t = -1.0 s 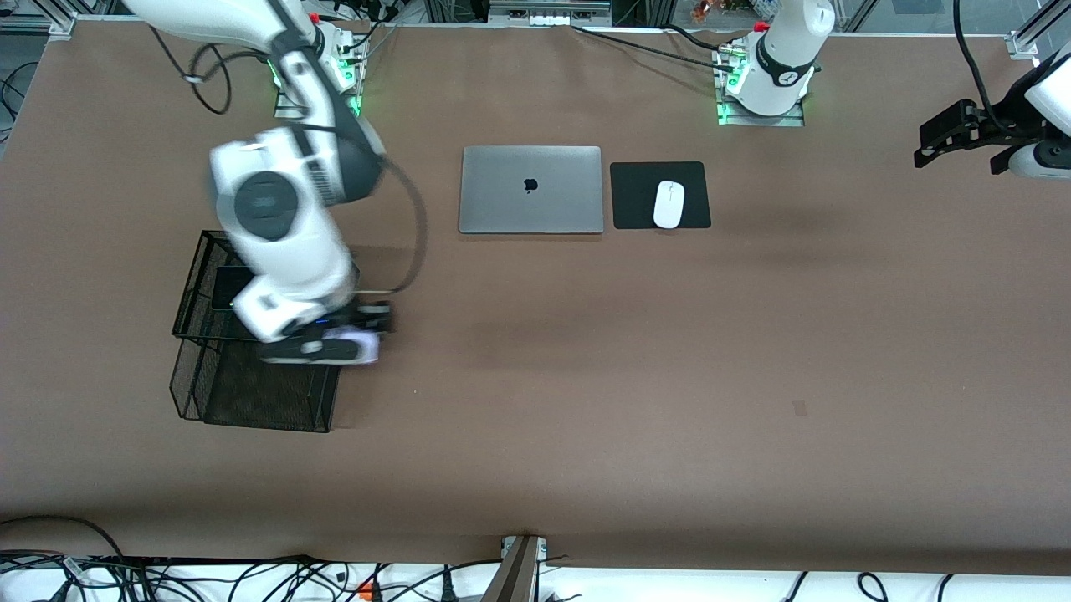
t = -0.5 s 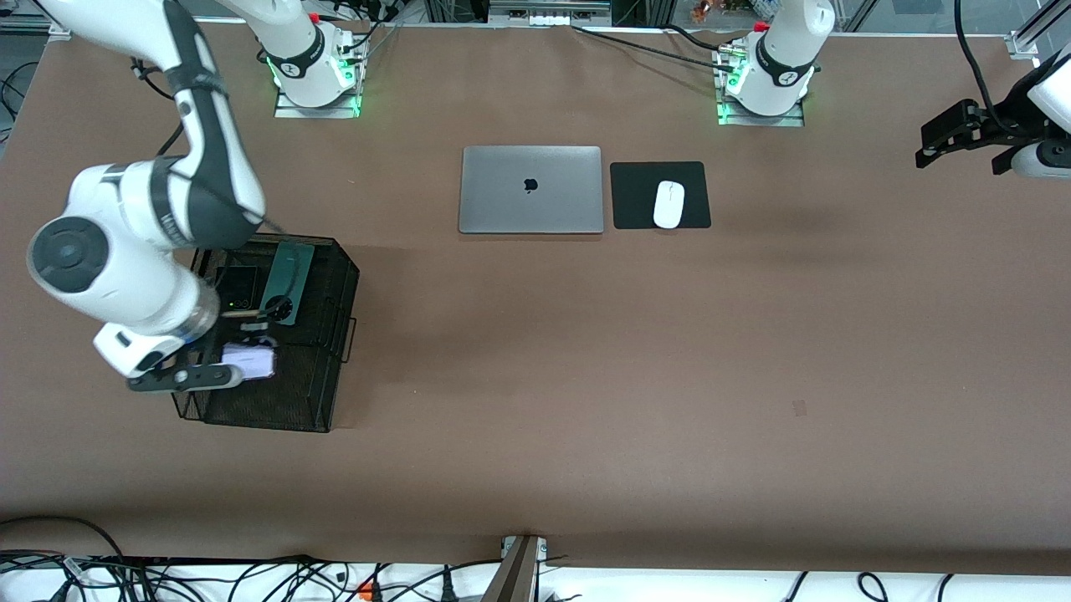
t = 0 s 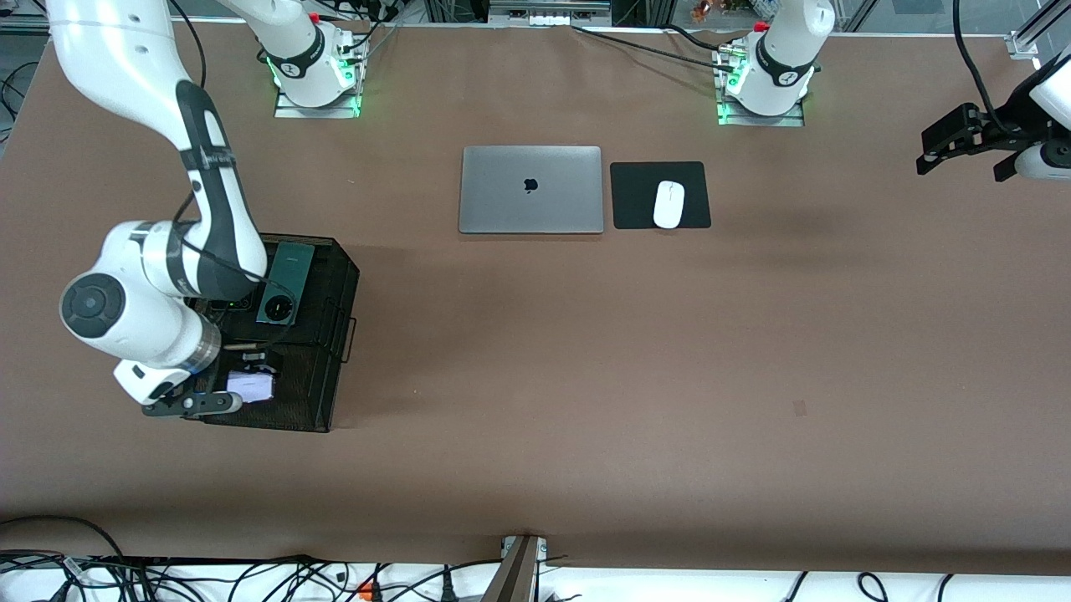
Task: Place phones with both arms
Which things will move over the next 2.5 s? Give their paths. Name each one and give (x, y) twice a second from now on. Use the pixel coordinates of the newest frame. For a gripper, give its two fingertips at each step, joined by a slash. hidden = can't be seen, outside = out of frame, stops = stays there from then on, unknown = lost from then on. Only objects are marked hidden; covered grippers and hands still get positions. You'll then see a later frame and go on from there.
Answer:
lavender folded phone: (249, 385) (256, 379) (262, 374) stops
robot's right gripper: (232, 375)/(275, 372) (238, 371)/(279, 369) (239, 368)/(279, 369) (217, 373)/(264, 375) (156, 313)/(209, 316) (102, 247)/(164, 249)

